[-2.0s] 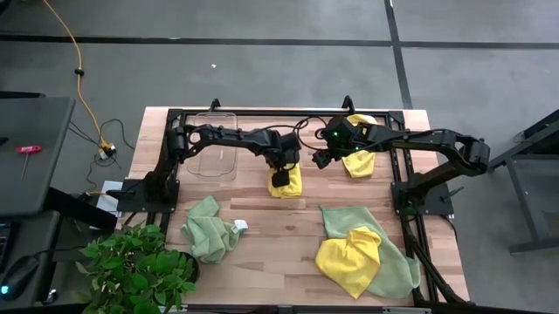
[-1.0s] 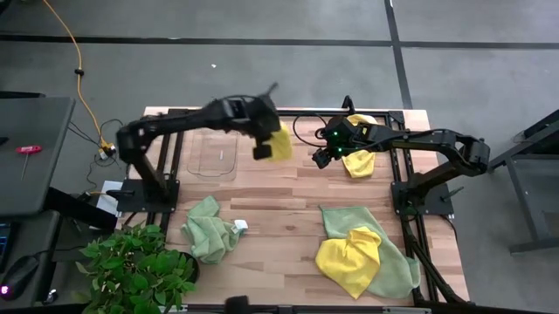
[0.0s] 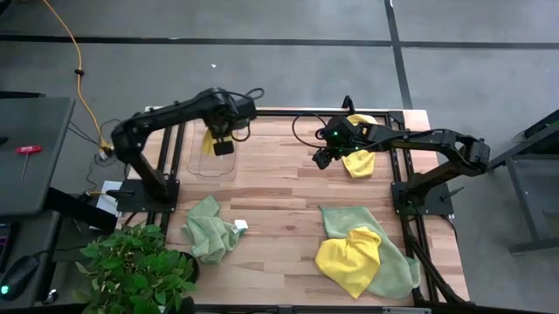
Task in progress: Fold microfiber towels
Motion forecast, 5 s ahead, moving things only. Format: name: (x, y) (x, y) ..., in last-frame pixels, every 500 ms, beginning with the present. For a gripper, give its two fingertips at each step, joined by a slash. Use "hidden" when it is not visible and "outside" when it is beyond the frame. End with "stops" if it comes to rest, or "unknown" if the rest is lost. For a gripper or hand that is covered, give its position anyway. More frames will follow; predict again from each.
folded yellow towel: (216, 140) (224, 150) (239, 154) (234, 150) (238, 156) (236, 157) (233, 153) stops
clear plastic container: (213, 146) (213, 146) (226, 149) stops
robot's left gripper: (218, 131)/(218, 132) (227, 143)/(227, 143) (243, 147)/(243, 147) (235, 141)/(235, 141) (234, 150)/(235, 151) (233, 150)/(233, 151) (232, 144)/(233, 146) (229, 133)/(231, 142) (232, 134)/(236, 142) (226, 151)/(226, 151) (230, 163)/(230, 163)

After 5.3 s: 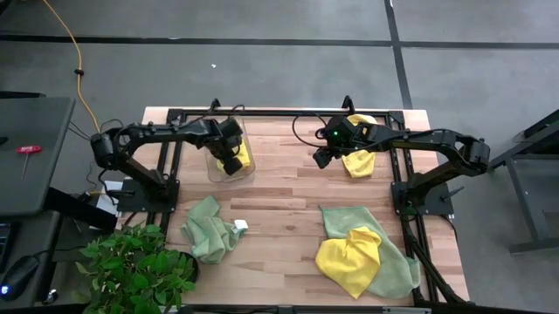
robot's left gripper: (231, 158)/(231, 158) (239, 155)/(239, 155) (228, 184)/(228, 184) (213, 178)/(213, 178) (210, 169)/(210, 169) (243, 150)/(243, 150) (257, 136)/(257, 136) (256, 136)/(257, 139) (256, 136)/(258, 143) (259, 143)/(260, 151) (276, 162)/(278, 170)
robot's right gripper: (314, 157)/(321, 152) (314, 157)/(321, 152) (314, 158)/(321, 152) (314, 158)/(321, 152) (314, 158)/(321, 152) (309, 153)/(316, 148) (301, 148)/(307, 143) (334, 158)/(344, 153) (348, 173)/(359, 169) (348, 176)/(358, 171) (334, 169)/(334, 169)

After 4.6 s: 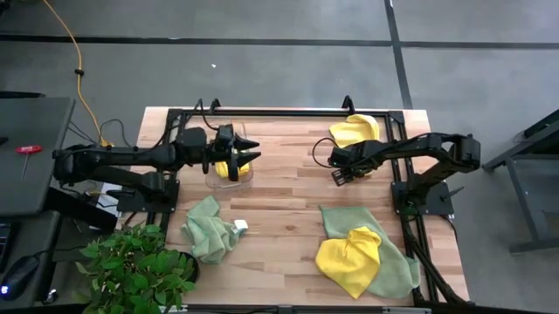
folded yellow towel: (231, 159) (231, 158) (230, 157) (222, 158) stops
clear plastic container: (229, 156) (226, 156) (224, 155) (216, 156) stops
yellow microfiber towel: (356, 145) (355, 145) (355, 146) (355, 146) (355, 146) (354, 146) (347, 150) (333, 159) (324, 173) (322, 179) (323, 179)
robot's left gripper: (260, 146)/(262, 154) (278, 164)/(280, 173) (274, 172)/(276, 180) (251, 174)/(253, 180) (255, 157)/(257, 163) (278, 153)/(280, 159) (277, 153)/(279, 159) (277, 149)/(279, 155) (284, 153)/(286, 159) (295, 173)/(295, 183) (297, 173)/(295, 184)
robot's right gripper: (349, 175)/(356, 172) (332, 166)/(332, 166) (332, 159)/(332, 159) (335, 162)/(335, 162) (337, 174)/(339, 173) (341, 177)/(348, 173) (338, 177)/(339, 176) (315, 172)/(315, 172) (330, 193)/(330, 193) stops

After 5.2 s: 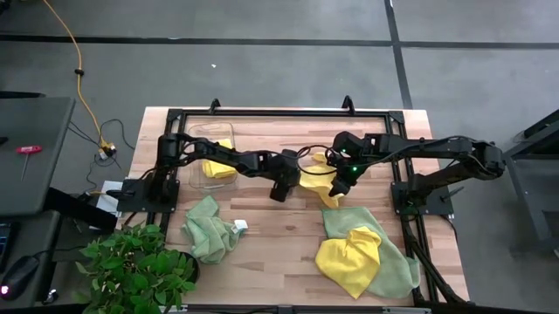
yellow microfiber towel: (323, 179) (324, 186) (318, 185) (313, 180) (308, 172) (303, 165) (303, 165) (303, 166) (303, 166) (304, 165) (301, 157)
robot's left gripper: (298, 174)/(295, 185) (300, 173)/(298, 181) (292, 176)/(292, 177) (278, 157)/(278, 157) (277, 160)/(277, 160) (275, 155)/(275, 155) stops
robot's right gripper: (330, 195)/(330, 195) (334, 207)/(334, 207) (332, 205)/(332, 205) (324, 174)/(324, 174) (333, 149)/(333, 149) (328, 137)/(334, 134) (320, 145)/(327, 141) (320, 145)/(326, 142) (319, 147)/(325, 145) (332, 142)/(338, 139) (324, 148)/(331, 146)

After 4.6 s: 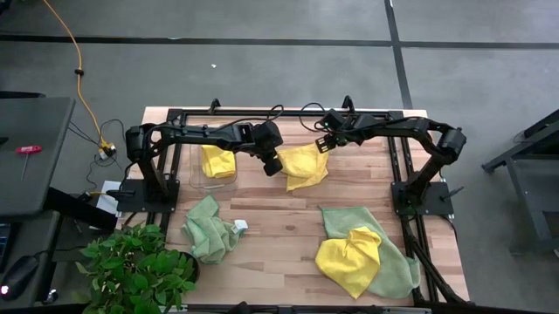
yellow microfiber towel: (304, 165) (300, 155) (297, 146) (293, 136) (299, 126) (301, 126) (299, 140) (296, 154) (297, 157) stops
robot's left gripper: (276, 153)/(276, 153) (276, 153)/(276, 153) (276, 153)/(276, 153) (263, 124)/(263, 124) (265, 104)/(265, 104) (259, 88)/(259, 88) (260, 118)/(260, 118) (256, 170)/(256, 170) (258, 176)/(258, 176) (258, 156)/(258, 156) (262, 147)/(262, 147)
robot's right gripper: (328, 143)/(335, 140) (324, 149)/(331, 147) (326, 145)/(326, 145) (328, 123)/(328, 123) (330, 114)/(330, 114) (339, 85)/(339, 85) (333, 119)/(333, 119) (333, 165)/(333, 165) (333, 171)/(333, 171) (333, 154)/(333, 154) (331, 150)/(331, 150)

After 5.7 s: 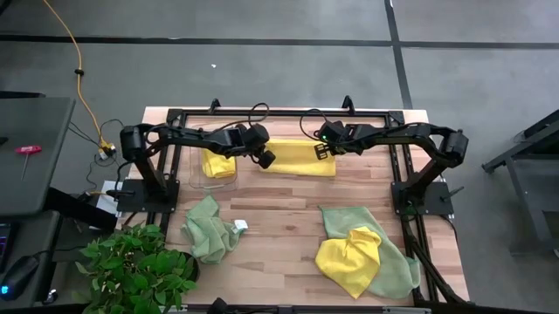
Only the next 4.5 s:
yellow microfiber towel: (298, 157) (298, 157) (298, 157) (298, 157) (298, 157) (298, 157) (298, 158) (298, 158) (296, 167) (295, 172)
robot's left gripper: (262, 144)/(262, 144) (261, 142)/(262, 143) (257, 134)/(260, 138) (266, 143)/(270, 149) (270, 157)/(269, 165) (265, 167)/(263, 174) (263, 168)/(261, 175) (262, 172)/(262, 173) (261, 175)/(261, 175) (256, 189)/(256, 189)
robot's right gripper: (333, 147)/(333, 147) (333, 146)/(333, 146) (331, 142)/(339, 140) (334, 152)/(343, 149) (329, 165)/(333, 158) (329, 165)/(333, 156) (329, 175)/(331, 165) (331, 183)/(331, 173) (332, 180)/(332, 179) (333, 191)/(333, 191)

